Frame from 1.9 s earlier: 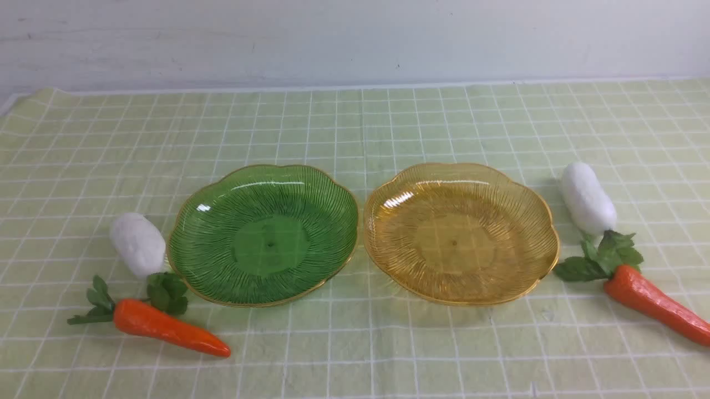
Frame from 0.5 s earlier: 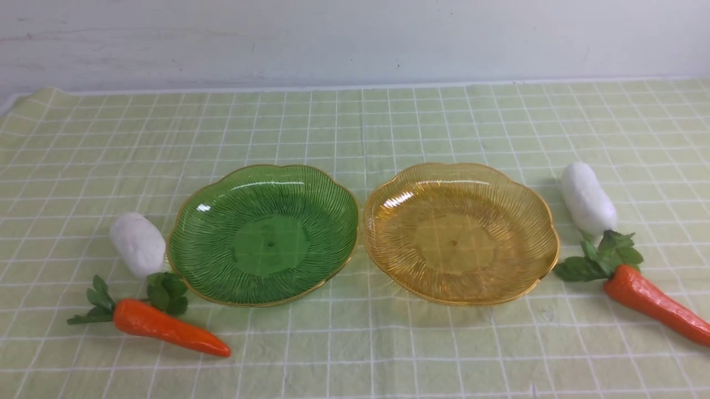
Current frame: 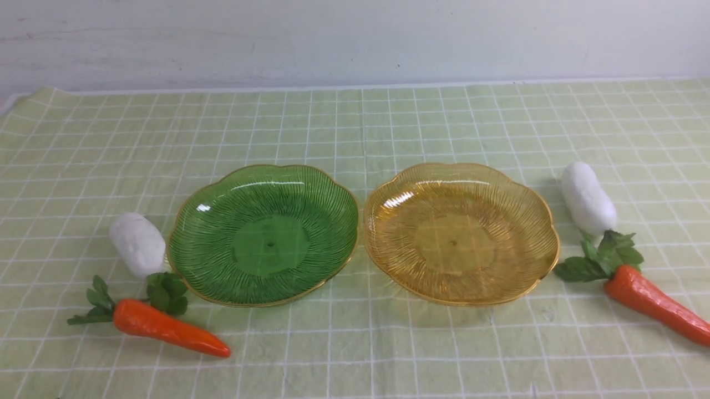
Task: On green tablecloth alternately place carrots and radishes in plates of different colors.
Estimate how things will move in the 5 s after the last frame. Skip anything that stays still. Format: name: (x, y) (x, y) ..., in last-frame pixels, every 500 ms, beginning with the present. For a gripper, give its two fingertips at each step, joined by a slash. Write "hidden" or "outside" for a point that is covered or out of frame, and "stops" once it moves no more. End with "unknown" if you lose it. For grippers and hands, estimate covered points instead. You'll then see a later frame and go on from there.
white radish with leaves: (597, 212) (597, 212) (597, 212) (597, 212) (597, 212) (597, 212) (616, 180) (538, 187) (492, 215) stops
robot's left gripper: outside (103, 386)/(103, 386) (141, 385)/(141, 385) outside outside outside outside outside outside outside outside
robot's right gripper: outside outside outside (679, 224)/(684, 224) (602, 200)/(639, 201) (569, 219)/(609, 215) (584, 191)/(621, 189) (508, 197)/(542, 192) (478, 223)/(519, 212) (501, 201)/(540, 186) (580, 271)/(583, 270)

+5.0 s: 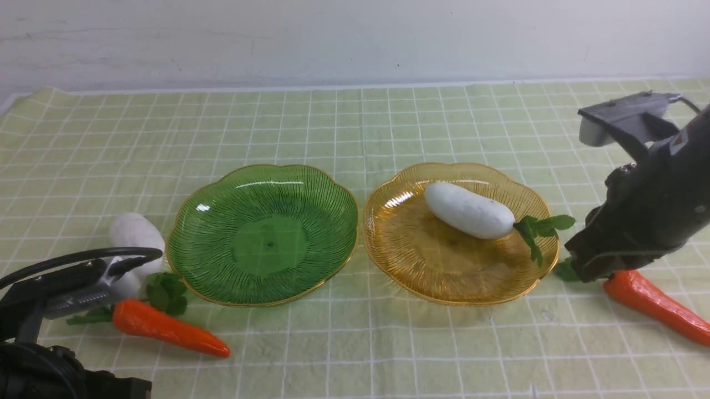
orange carrot with leaves: (640, 294) (640, 294) (640, 294) (640, 294) (640, 294) (651, 272) (636, 189) (374, 179) (291, 187) (276, 224) (276, 224)
robot's left gripper: outside (108, 379)/(135, 373) (101, 353)/(133, 346) (102, 352)/(132, 345) (102, 352)/(132, 345) (103, 375)/(133, 368) (103, 374)/(133, 367) (103, 370)/(133, 363) (106, 370)/(135, 363) (106, 366)/(135, 358) (60, 276)/(93, 270)
robot's right gripper: (580, 271)/(583, 270) (605, 314)/(605, 314) (662, 359)/(662, 359) (659, 273)/(666, 270) (622, 287)/(664, 268) (621, 297)/(653, 280) (658, 183)/(704, 176) (342, 179)/(371, 164) (270, 174)/(305, 163) (305, 118)/(344, 109) (431, 32)/(433, 31)

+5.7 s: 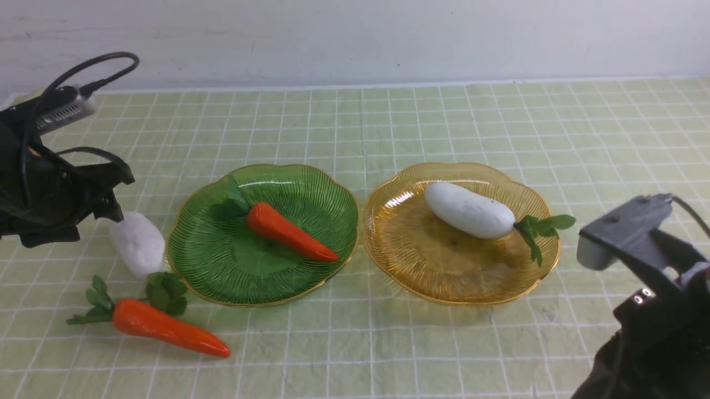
white radish with leaves: (146, 259) (135, 259) (176, 255) (294, 243) (412, 231) (430, 230) (425, 244) stops
orange carrot with leaves: (151, 321) (147, 326) (143, 330) (139, 336) (135, 342) (134, 344) (134, 344) (134, 344) (134, 344) (133, 344) (125, 348)
robot's left gripper: (81, 229)/(118, 213) (111, 248)/(153, 226) (84, 203)/(124, 189) (265, 143)/(303, 127) (417, 188)/(456, 170) (380, 108)/(414, 88) (205, 12)/(205, 12) (35, 325)/(35, 325) (70, 331)/(102, 316) (82, 349)/(131, 324) (86, 344)/(128, 324)
robot's right gripper: outside (573, 390)/(573, 390) (568, 381)/(568, 380) (556, 361)/(556, 361) (557, 363)/(557, 363) (556, 363)/(556, 363) (556, 364)/(556, 364) (549, 347)/(549, 347) (540, 345)/(540, 345) stops

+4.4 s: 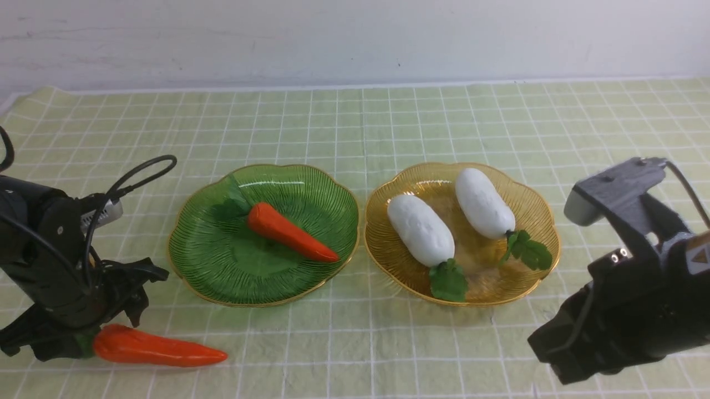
orange carrot with leaves: (134, 344) (127, 347) (119, 351) (163, 263) (206, 207) (230, 231) (244, 246) stops
robot's left gripper: (80, 343)/(129, 317) (82, 346)/(127, 325) (89, 346)/(122, 331) (59, 227)/(95, 213) (190, 210)/(215, 196) (196, 223)/(237, 198) (177, 187)/(214, 172) (193, 181)/(197, 180) stops
robot's right gripper: (540, 345)/(540, 345) (540, 349)/(540, 349) (540, 348)/(540, 348) (536, 340)/(536, 340) (534, 334)/(534, 334) (533, 332)/(533, 332) (680, 289)/(680, 289) outside outside outside outside

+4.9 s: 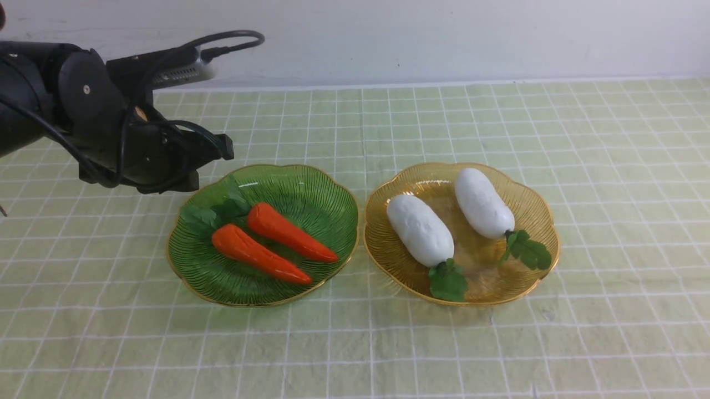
robot's left gripper: (195, 182)/(195, 182) (193, 188)/(193, 188) (175, 191)/(175, 191) (47, 199)/(47, 199) (37, 302)/(37, 302) (45, 330)/(45, 330) (42, 340)/(42, 340) (41, 398)/(41, 398) outside stops

